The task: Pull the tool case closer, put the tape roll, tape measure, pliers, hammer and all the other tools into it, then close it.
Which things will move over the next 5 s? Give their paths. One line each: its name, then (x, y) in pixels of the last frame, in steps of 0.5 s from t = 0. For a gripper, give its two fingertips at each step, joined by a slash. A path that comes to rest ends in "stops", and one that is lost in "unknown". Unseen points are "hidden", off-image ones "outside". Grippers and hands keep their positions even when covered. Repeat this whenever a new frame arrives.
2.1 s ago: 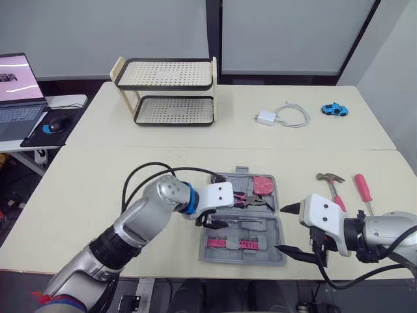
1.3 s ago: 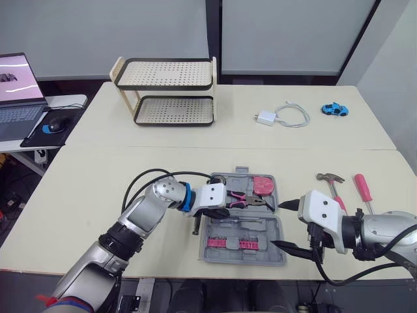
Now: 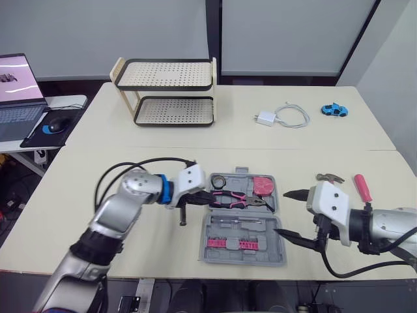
pink-handled hammer: (338, 203) (338, 203) (338, 203) (338, 203) (338, 203) (338, 203) (338, 203) (338, 203) (333, 213) (329, 223) (323, 232)
left gripper: (216, 196)/(216, 201) (180, 202)/(189, 212) (145, 207)/(162, 223) (143, 200)/(162, 219) (163, 184)/(180, 206) (183, 171)/(198, 197) (205, 170)/(216, 201) (226, 170)/(233, 204) (222, 179)/(227, 215) (218, 189)/(221, 226) (214, 197)/(216, 235)
right gripper: (273, 229)/(283, 195) (317, 232)/(334, 205) (360, 236)/(385, 216) (366, 228)/(394, 212) (347, 212)/(374, 198) (331, 199)/(356, 187) (324, 194)/(348, 186) (317, 190)/(341, 184) (317, 199)/(334, 194) (317, 207)/(328, 204) (315, 216)/(321, 214)

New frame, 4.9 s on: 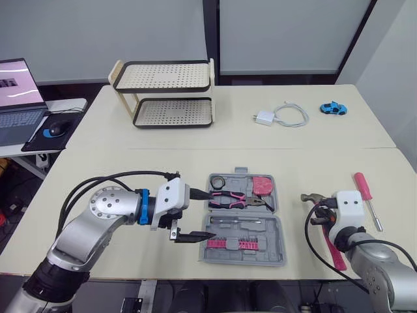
pink-handled hammer: (325, 231) (316, 237) (314, 239) (314, 240) (314, 240) (314, 240) (314, 240) (314, 240) (314, 240) (314, 239) (315, 237)
left gripper: (214, 197)/(216, 235) (215, 199)/(217, 237) (215, 201)/(217, 240) (215, 203)/(216, 241) (212, 202)/(215, 239) (211, 200)/(214, 237) (212, 199)/(215, 236) (214, 196)/(218, 233) (217, 198)/(221, 236) (219, 201)/(222, 239) (220, 204)/(222, 241)
right gripper: (317, 215)/(323, 213) (307, 222)/(314, 220) (302, 224)/(315, 221) (298, 224)/(320, 220) (298, 223)/(324, 217) (304, 225)/(325, 213) (318, 231)/(321, 205) (329, 231)/(311, 199) (328, 221)/(302, 213) (322, 219)/(303, 218) (322, 217)/(314, 216)

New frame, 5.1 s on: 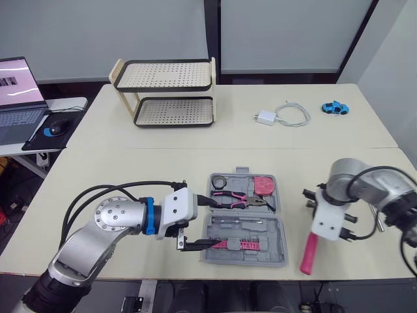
pink-handled hammer: (315, 236) (339, 237) (329, 221) (322, 217) (315, 213) (309, 210) (309, 210) (312, 209) (312, 209) (312, 209) (296, 213)
left gripper: (220, 204)/(222, 241) (219, 203)/(222, 241) (218, 200)/(221, 238) (217, 200)/(220, 238) (217, 201)/(219, 239) (217, 201)/(219, 239) (219, 198)/(220, 236) (220, 202)/(220, 241) (219, 199)/(221, 239) (219, 196)/(221, 237) (194, 202)/(194, 240)
right gripper: (322, 217)/(316, 216) (352, 233)/(349, 228) (334, 237)/(339, 233) (325, 232)/(337, 227) (316, 227)/(335, 220) (307, 222)/(332, 215) (302, 222)/(324, 216) (313, 220)/(319, 217) (313, 219)/(319, 217) (313, 219)/(319, 217) (306, 221)/(309, 217)

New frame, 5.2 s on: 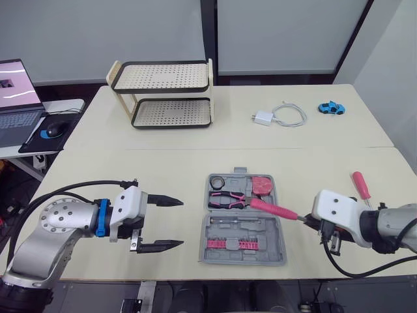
pink-handled hammer: (290, 215) (254, 231) (242, 232) stops
left gripper: (184, 204)/(184, 242) (182, 212)/(178, 252) (183, 215)/(178, 256) (185, 216)/(180, 256) (187, 215)/(182, 256) (188, 214)/(183, 255) (188, 213)/(184, 254) (186, 212)/(183, 252) (177, 208)/(179, 243) (168, 203)/(175, 234) (154, 202)/(165, 228)
right gripper: (304, 222)/(306, 217) (269, 234)/(270, 229) (254, 233)/(255, 228) (252, 232)/(253, 227) (254, 234)/(254, 229) (248, 232)/(249, 228) (239, 229)/(241, 226) (244, 230)/(246, 226) (265, 217)/(266, 214) (285, 205)/(286, 202) (341, 218)/(342, 215)

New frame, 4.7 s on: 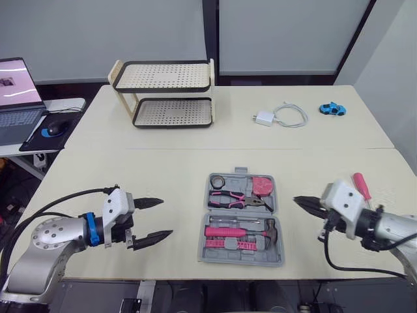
pink-handled screwdriver: (366, 198) (366, 198) (366, 198) (366, 198) (366, 198) (366, 198) (366, 198) (366, 202) (351, 213) (333, 213) (314, 220)
left gripper: (164, 201)/(173, 231) (147, 202)/(160, 226) (147, 200)/(164, 223) (160, 193)/(174, 218) (184, 187)/(194, 217) (201, 186)/(209, 218) (208, 188)/(216, 222) (208, 188)/(216, 222) (195, 194)/(202, 228) (187, 205)/(192, 241) (189, 207)/(193, 243)
right gripper: (293, 200)/(294, 197) (373, 230)/(375, 227) (379, 243)/(412, 232) (375, 221)/(407, 212) (358, 203)/(386, 196) (350, 197)/(373, 192) (353, 196)/(374, 192) (362, 201)/(368, 199) (345, 213)/(352, 210) (328, 217)/(334, 210) (310, 220)/(317, 216)

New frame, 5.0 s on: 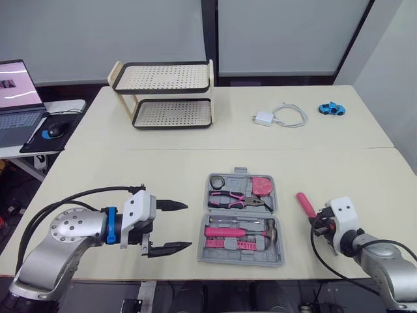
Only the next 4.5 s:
pink-handled screwdriver: (314, 220) (315, 219) (315, 219) (315, 219) (315, 219) (314, 217) (309, 221) (269, 233) (237, 246) (233, 252)
left gripper: (189, 207)/(193, 243) (190, 203)/(194, 240) (198, 205)/(201, 244) (203, 205)/(203, 248) (204, 205)/(203, 248) (189, 204)/(191, 244) (173, 207)/(176, 245) (175, 223)/(171, 266) (172, 236)/(164, 283) (174, 237)/(165, 283)
right gripper: (310, 220)/(317, 216) (302, 222)/(325, 215) (303, 220)/(324, 213) (302, 218)/(322, 212) (307, 217)/(317, 213) (307, 219)/(316, 213) (306, 226)/(311, 216) (270, 239)/(272, 231) (241, 251)/(242, 243) (236, 256)/(237, 248)

